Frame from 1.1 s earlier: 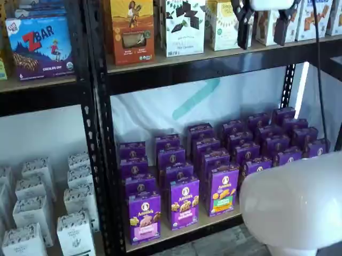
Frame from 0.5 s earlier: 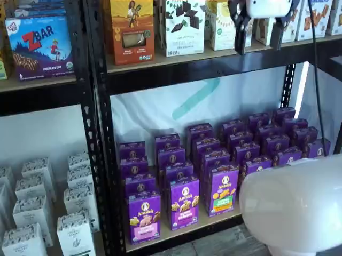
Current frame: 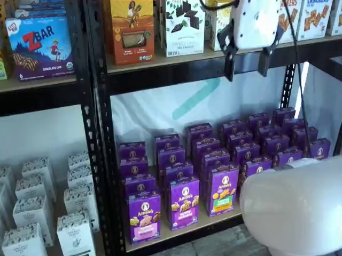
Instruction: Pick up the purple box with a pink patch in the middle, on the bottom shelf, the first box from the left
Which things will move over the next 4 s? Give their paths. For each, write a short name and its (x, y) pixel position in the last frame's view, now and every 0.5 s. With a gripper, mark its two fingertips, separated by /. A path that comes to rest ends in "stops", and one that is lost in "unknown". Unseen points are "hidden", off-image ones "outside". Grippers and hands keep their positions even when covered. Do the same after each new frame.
white gripper with black fingers: (230, 81)/(264, 76) (216, 114)/(247, 108) (203, 144)/(232, 139) (193, 165)/(220, 161) (188, 172)/(214, 168) (182, 179)/(208, 175) (177, 186)/(202, 181) (170, 189)/(195, 184) (164, 192)/(188, 187)

